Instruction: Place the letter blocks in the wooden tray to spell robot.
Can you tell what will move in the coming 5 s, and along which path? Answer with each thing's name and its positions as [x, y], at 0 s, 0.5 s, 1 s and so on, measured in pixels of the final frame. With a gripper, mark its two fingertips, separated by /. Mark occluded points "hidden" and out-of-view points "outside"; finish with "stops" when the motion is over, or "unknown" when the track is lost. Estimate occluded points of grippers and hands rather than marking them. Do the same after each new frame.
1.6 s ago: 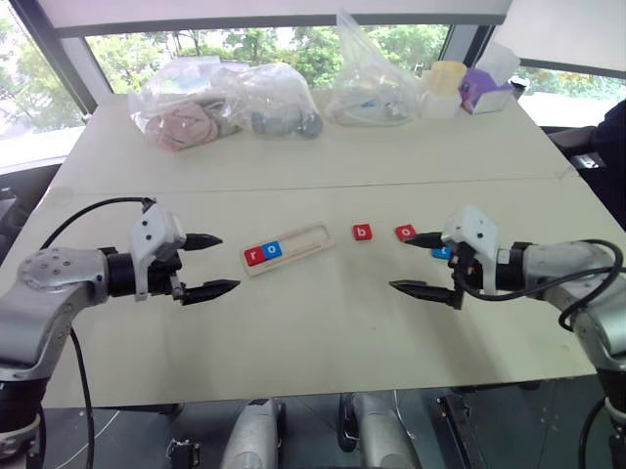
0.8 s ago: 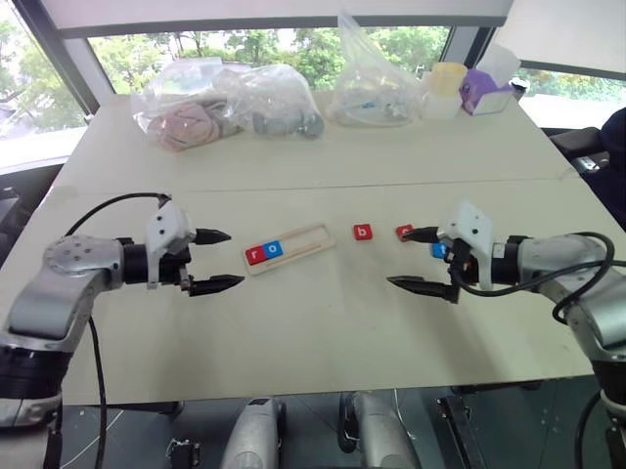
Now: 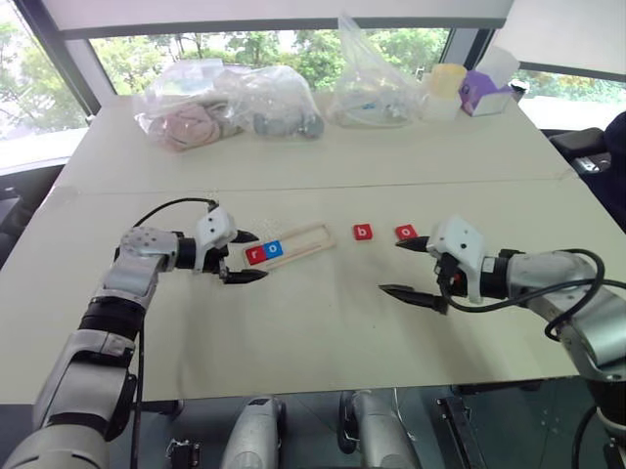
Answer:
wooden tray: [289, 249] [292, 257] [296, 264] [310, 285] [324, 300] [326, 299] [325, 300] [324, 300] [322, 300] [319, 300] [316, 300]
red letter r block: [255, 255] [259, 261] [262, 267] [273, 285] [286, 297] [288, 297] [287, 297] [287, 297] [285, 298] [282, 298] [279, 298]
blue letter o block: [272, 250] [276, 257] [280, 263] [293, 283] [307, 296] [308, 295] [308, 296] [307, 296] [305, 296] [302, 296] [299, 296]
left gripper: [259, 239]/[269, 274] [262, 247]/[270, 280] [265, 254]/[272, 286] [278, 271]/[282, 305] [292, 282]/[294, 319] [294, 280]/[296, 320] [293, 270]/[296, 313] [274, 250]/[284, 296] [261, 241]/[276, 289] stops
right gripper: [394, 244]/[379, 286] [395, 243]/[379, 285] [396, 241]/[380, 283] [396, 240]/[379, 282] [393, 241]/[376, 283] [391, 240]/[373, 282] [389, 240]/[372, 283] [384, 217]/[359, 248] [371, 206]/[343, 230] [359, 215]/[337, 234] [365, 225]/[351, 236]

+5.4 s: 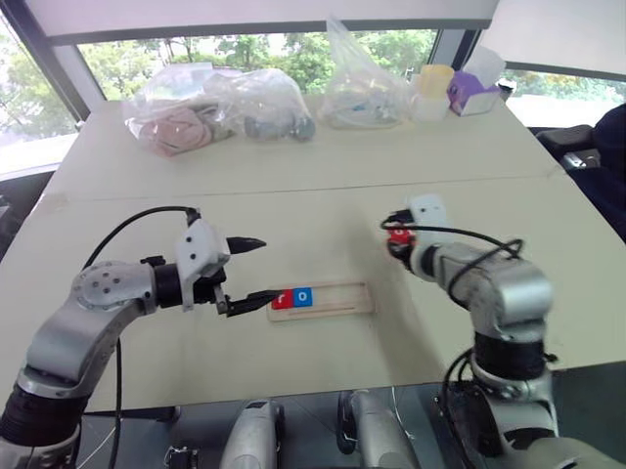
red letter b block: [397, 237] [404, 287] [405, 289] [409, 291] [410, 290] [411, 286] [380, 281] [349, 293] [332, 291] [326, 294] [326, 294]
left gripper: [267, 244]/[284, 292] [272, 243]/[287, 291] [270, 235]/[286, 283] [263, 243]/[276, 292] [258, 254]/[267, 305] [254, 254]/[262, 308] [255, 241]/[265, 294] [256, 236]/[267, 289] [258, 237]/[270, 290] [260, 239]/[272, 292] [263, 240]/[274, 292]
right gripper: [399, 228]/[387, 243] [405, 278]/[394, 289] [423, 240]/[386, 271] [415, 250]/[396, 285] [406, 264]/[401, 302] [404, 276]/[406, 297] [373, 270]/[375, 293] [340, 282]/[343, 305] [323, 280]/[325, 302] [317, 283]/[319, 305] [323, 272]/[324, 301]

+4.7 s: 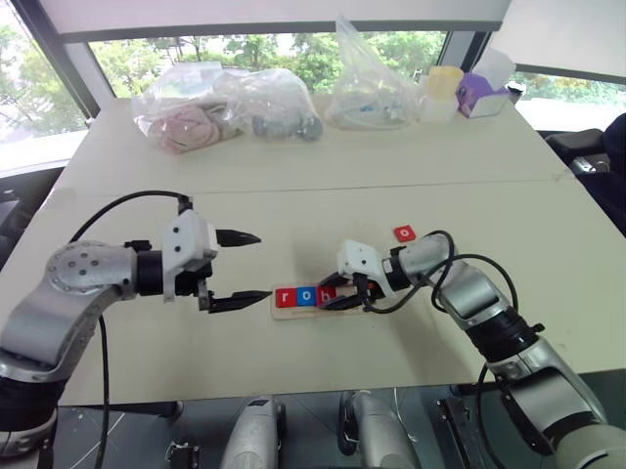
red letter o block: [404, 234] [404, 234] [404, 234] [404, 234] [404, 234] [403, 234] [403, 234] [405, 249] [410, 288] [420, 297] [423, 298]
left gripper: [261, 240]/[273, 292] [264, 240]/[275, 292] [266, 240]/[277, 292] [267, 239]/[278, 292] [267, 239]/[278, 292] [270, 238]/[280, 290] [273, 238]/[283, 291] [277, 240]/[286, 292] stops
right gripper: [317, 283]/[319, 307] [328, 265]/[328, 298] [338, 246]/[337, 288] [339, 250]/[338, 292] [344, 245]/[342, 287] [373, 217]/[361, 253] [394, 221]/[377, 243] [408, 240]/[390, 252] [412, 279]/[399, 291] [424, 279]/[406, 301] [423, 269]/[412, 311]

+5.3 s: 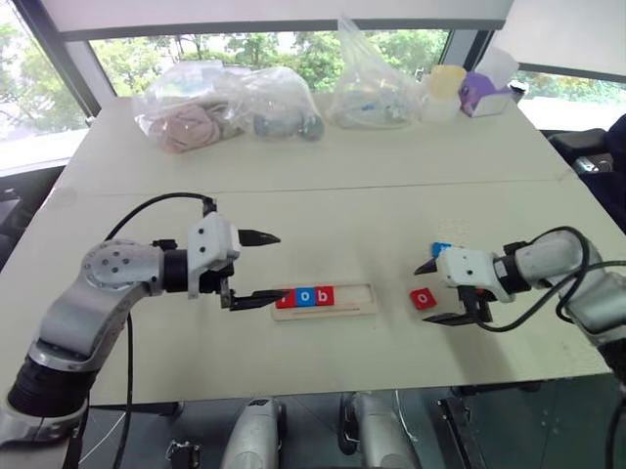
red letter o block: [423, 298] [422, 298] [420, 297] [402, 292] [350, 287] [347, 290] [343, 291] stops
left gripper: [281, 240]/[290, 292] [280, 240]/[289, 291] [280, 239]/[289, 291] [281, 238]/[290, 291] [283, 235]/[293, 287] [281, 236]/[293, 288] [281, 236]/[292, 288] [283, 236]/[293, 287] [284, 234]/[295, 286] [289, 234]/[300, 285] [291, 234]/[303, 286]
right gripper: [414, 274]/[422, 320] [412, 274]/[421, 317] [412, 277]/[418, 313] [400, 283]/[403, 304] [350, 277]/[351, 299] [347, 279]/[348, 301] [343, 280]/[345, 303] [337, 259]/[343, 302] [388, 202]/[373, 238] [407, 216]/[382, 245] [438, 227]/[415, 252]

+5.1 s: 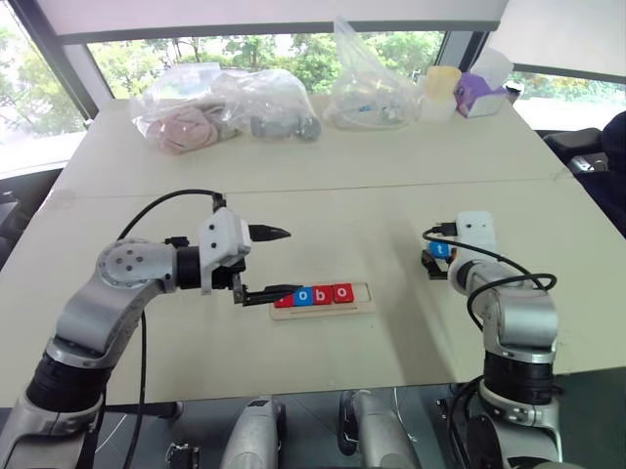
blue letter t block: [439, 250] [434, 248] [430, 260] [416, 294] [419, 291] [419, 291] [419, 291] [410, 289] [379, 290] [364, 292] [361, 291]
left gripper: [291, 234]/[303, 286] [291, 234]/[303, 285] [293, 235]/[305, 286] [293, 234]/[305, 285] [292, 234]/[305, 284] [294, 229]/[307, 279] [288, 236]/[298, 287] [281, 243]/[289, 295] stops
right gripper: [445, 229]/[423, 254] [437, 238]/[421, 251] [433, 252]/[419, 265] [418, 281]/[401, 298] [418, 266]/[391, 299] [414, 270]/[417, 315] [413, 273]/[415, 306] [406, 279]/[409, 301] [375, 279]/[378, 301] [359, 280]/[363, 303] [355, 280]/[360, 302]

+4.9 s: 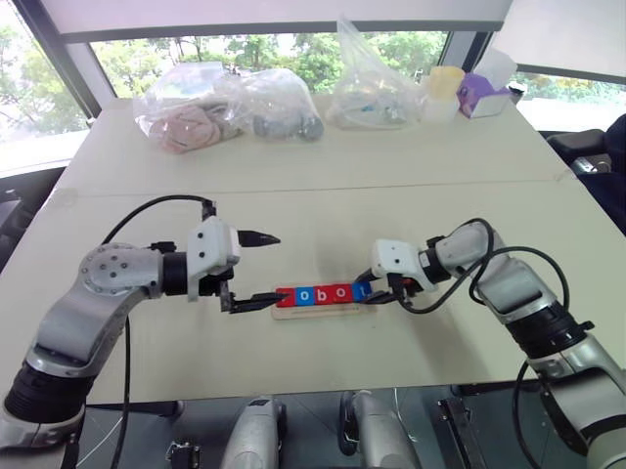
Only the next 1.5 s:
left gripper: [281, 240]/[290, 295] [282, 239]/[291, 293] [283, 238]/[292, 291] [273, 251]/[282, 302]
right gripper: [355, 280]/[360, 302] [356, 280]/[360, 303] [349, 267]/[356, 310] [398, 248]/[394, 291]

